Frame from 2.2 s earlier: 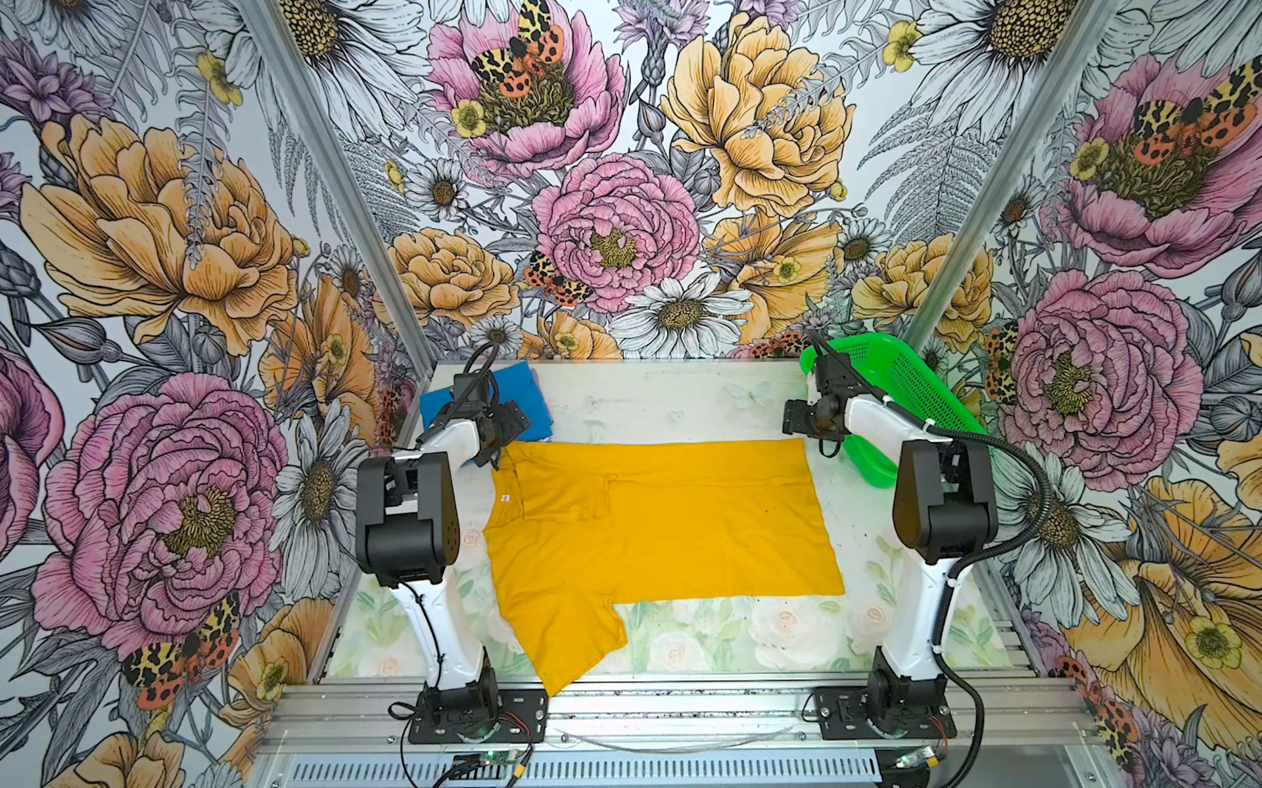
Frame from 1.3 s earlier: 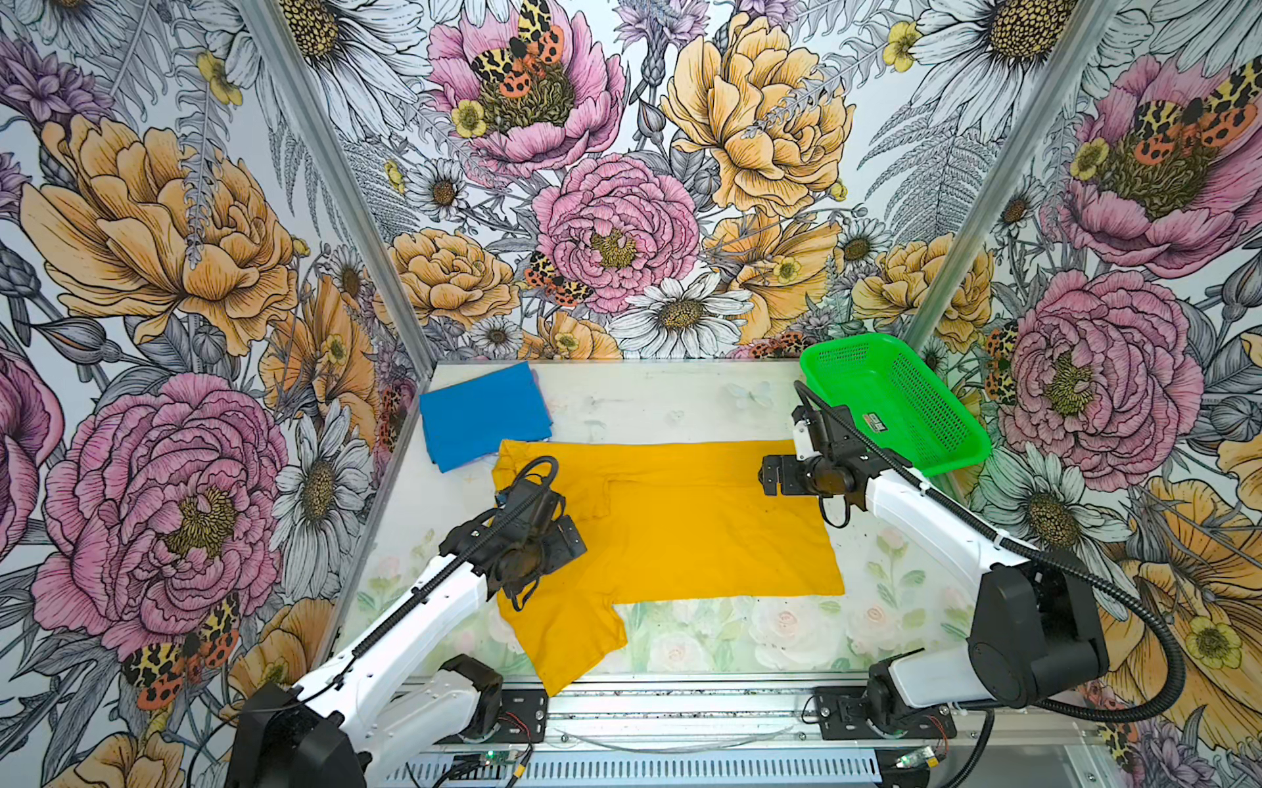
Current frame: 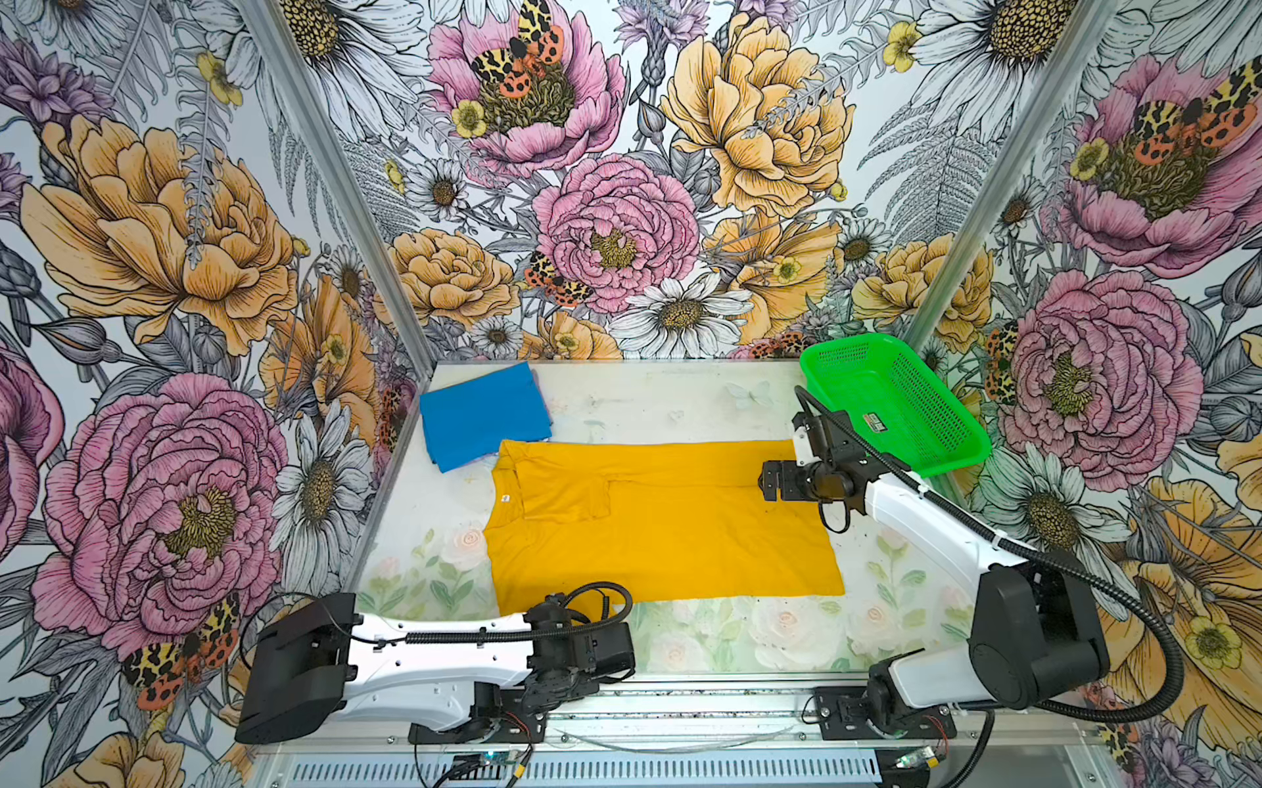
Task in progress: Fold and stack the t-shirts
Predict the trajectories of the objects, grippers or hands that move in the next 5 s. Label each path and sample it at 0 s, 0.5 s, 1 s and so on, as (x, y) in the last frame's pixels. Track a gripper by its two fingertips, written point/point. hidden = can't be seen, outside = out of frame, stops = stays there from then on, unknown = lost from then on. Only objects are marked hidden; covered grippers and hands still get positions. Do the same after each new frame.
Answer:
yellow t-shirt: (649, 532) (651, 530) (653, 527) (655, 524) (656, 518) (653, 509) (651, 500) stops
left gripper: (619, 650)/(619, 656) (629, 619)/(629, 624) (617, 601)/(617, 607) (605, 584)/(605, 590) (591, 560)/(591, 566) (575, 526)/(576, 531) (559, 491)/(561, 497) (559, 471)/(561, 477) (561, 455)/(563, 460) (567, 440)/(569, 446) (571, 412)/(576, 435)
right gripper: (763, 465)/(763, 494) (793, 471)/(787, 500) (805, 509)/(800, 529) (817, 547)/(814, 558) (822, 557)/(820, 563) (818, 527)/(816, 533) (813, 497)/(811, 502) (807, 477)/(805, 483) (803, 466)/(801, 472) (801, 463)/(799, 469) (799, 424)/(786, 447)

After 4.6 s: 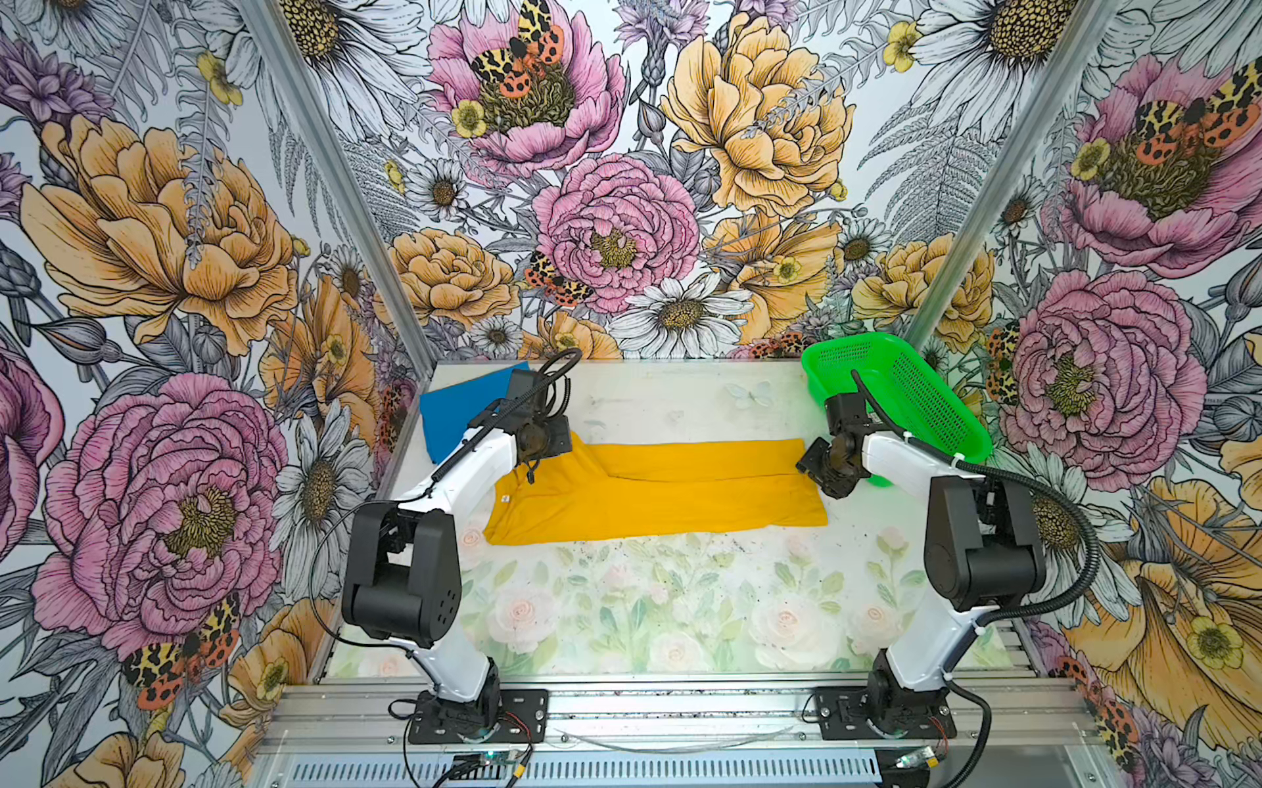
yellow t-shirt: (649, 491) (649, 491) (649, 491) (649, 491) (650, 491) (657, 492) (664, 502) (681, 519) (682, 529) stops
left gripper: (568, 437)/(570, 443) (572, 406)/(578, 433) (552, 454)/(564, 483) (550, 485)/(564, 514) (552, 486)/(566, 514) (552, 479)/(566, 504) (585, 452)/(595, 476) (637, 414)/(646, 436) (659, 380)/(672, 398) (660, 343)/(678, 358) (652, 453)/(663, 471)
right gripper: (801, 463)/(799, 469) (799, 414)/(783, 441) (762, 455)/(757, 485) (789, 481)/(784, 513) (813, 491)/(807, 520) (812, 504)/(806, 532) (766, 565)/(769, 593) (710, 641)/(729, 673) (661, 656)/(686, 688) (650, 612)/(676, 641) (699, 534)/(707, 559)

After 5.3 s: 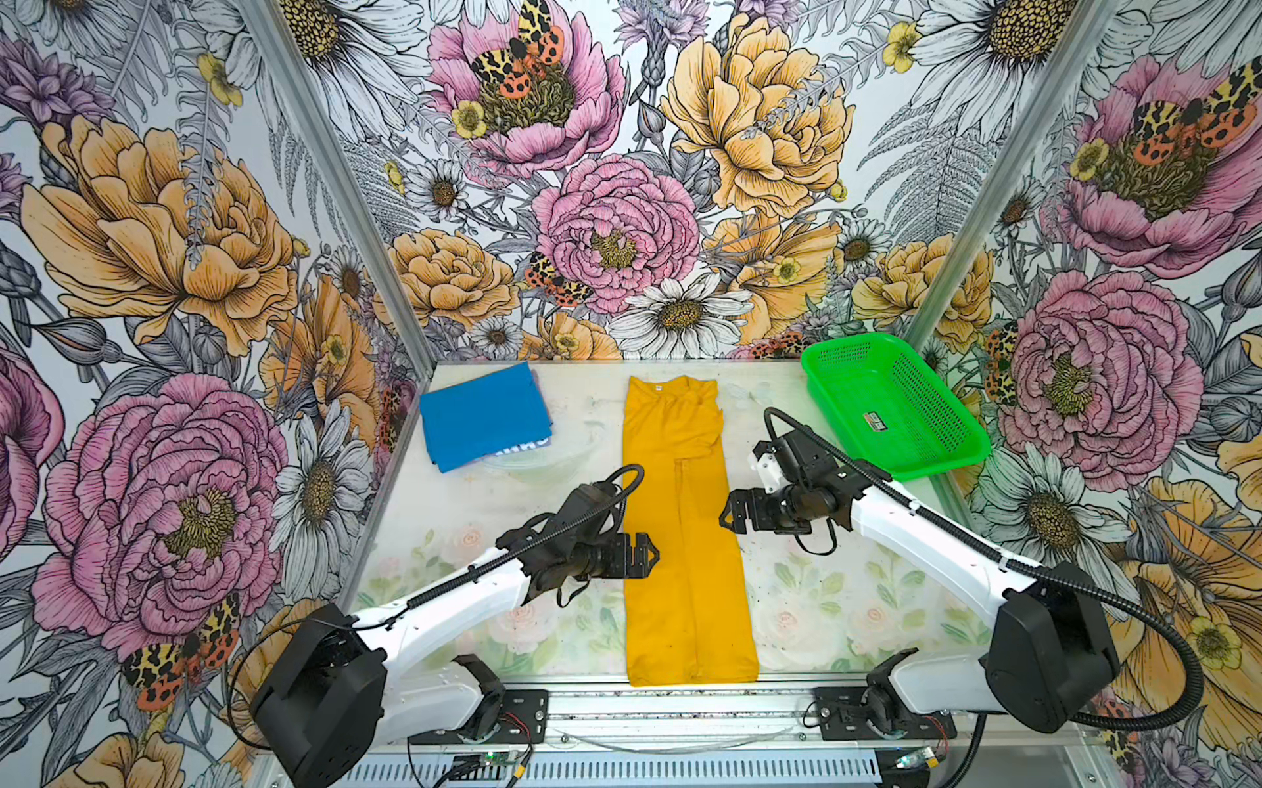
yellow t-shirt: (682, 536) (682, 536) (682, 536) (680, 518) (679, 500) (678, 478) (677, 468) (676, 467) (676, 467) (676, 479) (676, 502)
left gripper: (653, 542)/(657, 563) (651, 637)/(655, 660) (639, 668)/(641, 676) (641, 618)/(643, 625) (642, 568)/(644, 574) (638, 494)/(640, 500) (634, 465)/(636, 470) (638, 437)/(648, 454) (637, 502)/(647, 522) (630, 538)/(635, 550) (624, 567)/(627, 576)
right gripper: (726, 500)/(722, 524) (730, 593)/(729, 617) (745, 660)/(745, 668) (742, 616)/(742, 623) (738, 572)/(738, 578) (728, 499)/(728, 505) (724, 467)/(724, 473) (725, 453)/(721, 472) (728, 504)/(722, 525) (730, 539)/(727, 552) (732, 566)/(732, 575)

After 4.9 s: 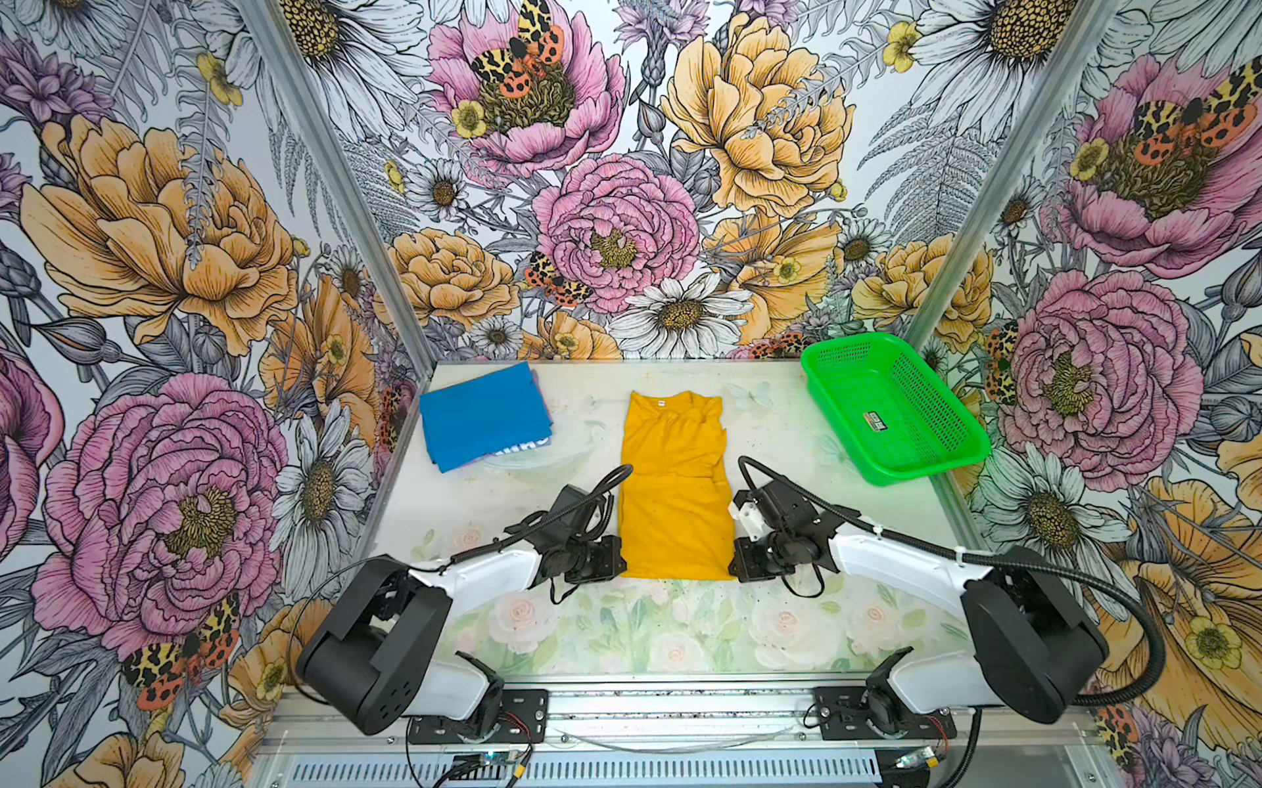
yellow t-shirt: (676, 489) (672, 558) stops
left gripper: (623, 563)/(625, 569) (629, 583)/(637, 603) (619, 447)/(627, 465) (616, 433)/(625, 448) (621, 423)/(631, 438) (623, 438)/(627, 444) (621, 426)/(625, 435) (619, 417)/(625, 434) (617, 408)/(625, 433) (629, 529)/(635, 554) (629, 621)/(635, 644)
right gripper: (732, 565)/(732, 571) (735, 567)/(734, 591) (720, 473)/(718, 494) (718, 483)/(717, 504) (690, 570)/(699, 591) (664, 636)/(680, 655) (674, 639)/(685, 652) (678, 605)/(698, 623) (682, 571)/(710, 593) (732, 562)/(746, 585) (735, 628)/(735, 652)

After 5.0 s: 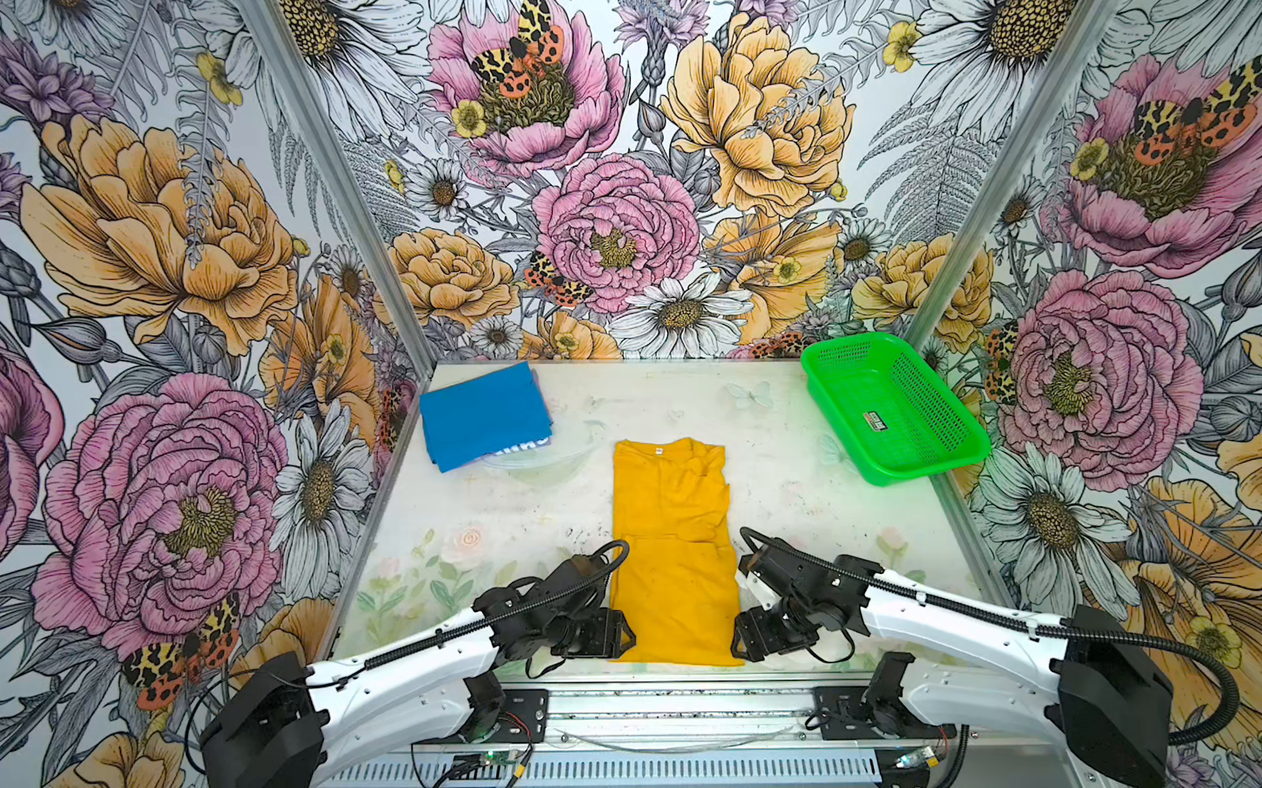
yellow t-shirt: (672, 556) (672, 556) (672, 547) (670, 508) (666, 489) (670, 479) (670, 480) (672, 484) (673, 500) stops
left gripper: (629, 621)/(635, 644) (625, 648)/(627, 656) (621, 617)/(623, 625) (623, 504)/(625, 510) (621, 443)/(625, 449) (632, 428)/(636, 434) (641, 434)/(655, 450) (648, 460)/(667, 481) (650, 480)/(671, 501) (641, 449)/(658, 471) (628, 442)/(637, 459)
right gripper: (735, 628)/(735, 652) (735, 658)/(735, 666) (733, 619)/(733, 625) (724, 508)/(724, 514) (716, 445)/(716, 451) (722, 431)/(720, 438) (701, 425)/(693, 442) (687, 427)/(677, 451) (692, 435)/(684, 458) (684, 484)/(687, 507) (663, 535)/(678, 557)

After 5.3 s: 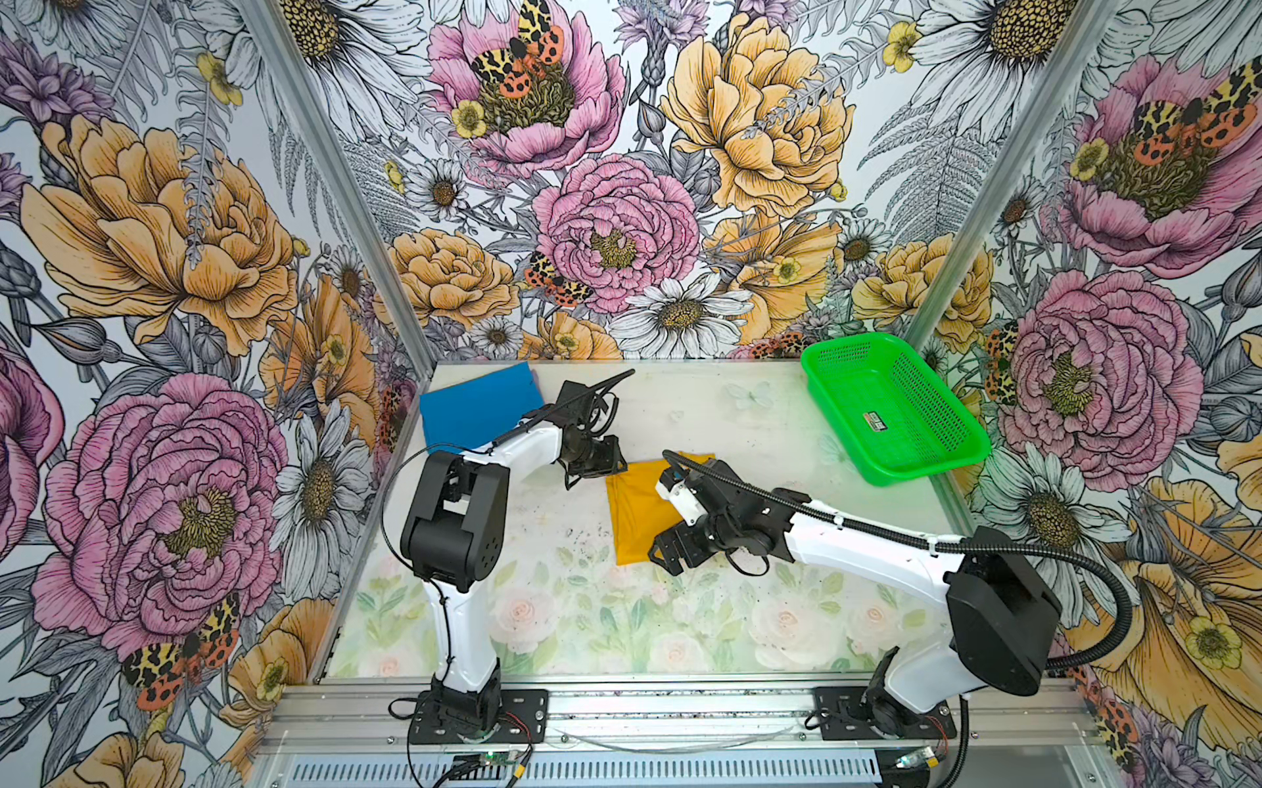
left gripper: (621, 453)/(627, 467) (610, 459)/(614, 465) (609, 459)/(613, 465) (597, 461)/(601, 466) (595, 463)/(599, 468) (596, 464)/(599, 470) (593, 469)/(597, 475) (586, 481)/(590, 487) (580, 431)/(599, 455) (647, 422)/(668, 445) (660, 414)/(684, 437)
right gripper: (651, 552)/(670, 573) (614, 565)/(628, 582) (613, 561)/(622, 573) (620, 575)/(627, 585) (607, 563)/(615, 575) (610, 558)/(618, 570) (622, 562)/(630, 573) (633, 581)/(641, 591) (631, 583)/(651, 609) (718, 498)/(722, 522) (702, 510)/(718, 528)

